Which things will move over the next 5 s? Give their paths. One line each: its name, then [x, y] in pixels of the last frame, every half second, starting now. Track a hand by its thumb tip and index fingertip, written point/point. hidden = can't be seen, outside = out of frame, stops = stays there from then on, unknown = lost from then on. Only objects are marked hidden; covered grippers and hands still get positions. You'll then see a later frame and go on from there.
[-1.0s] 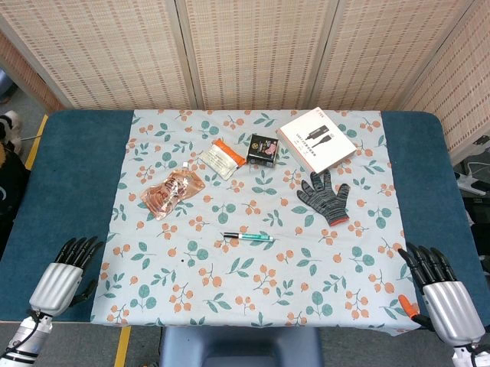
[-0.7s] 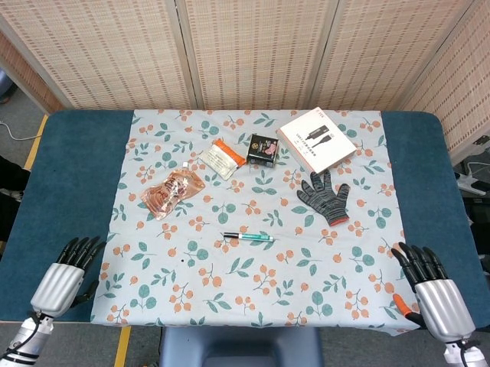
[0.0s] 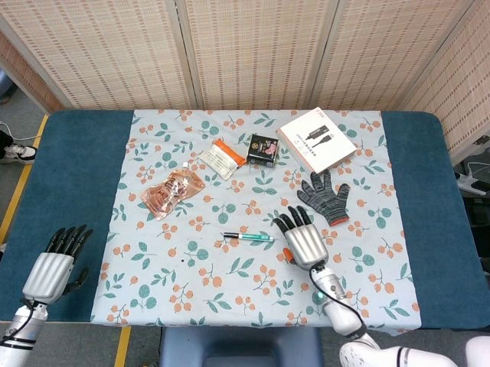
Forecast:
green and white marker body: [252, 237] [252, 237] [252, 239] [252, 241] [251, 243] [247, 242] [240, 238] [233, 237] stops
black marker cap: [231, 235] [231, 235] [231, 236] [232, 241] [231, 245] [226, 242] [219, 238] [212, 237] stops
left robot hand: [86, 268]/[92, 230] [83, 265]/[87, 227] [82, 266]/[86, 227] [81, 266]/[85, 226] [81, 265]/[86, 226] [111, 261]/[116, 226] [179, 250]/[185, 226] [211, 244]/[216, 226] [209, 240]/[212, 229] stops
right robot hand: [285, 249]/[274, 219] [257, 243]/[250, 222] [256, 244]/[250, 225] [255, 246]/[249, 226] [254, 247]/[247, 228] [249, 246]/[244, 227] [243, 243]/[238, 224] [236, 242]/[232, 223] stops

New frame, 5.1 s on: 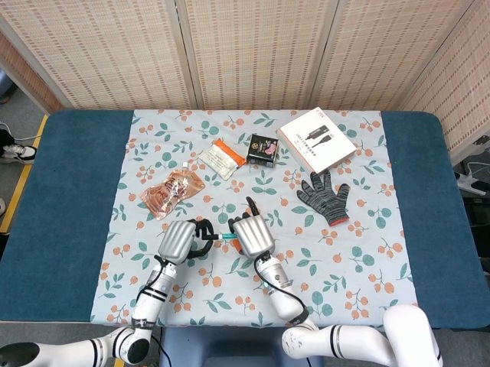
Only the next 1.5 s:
green and white marker body: [232, 236] [232, 235] [241, 234] [250, 239]
black marker cap: [211, 237] [208, 233] [201, 230] [184, 229]
left robot hand: [211, 240]/[211, 233] [208, 237]/[209, 230] [201, 234]/[202, 227] [185, 232]/[185, 226]
right robot hand: [234, 241]/[230, 222] [234, 239]/[231, 221] [243, 238]/[239, 220] [251, 244]/[246, 226]

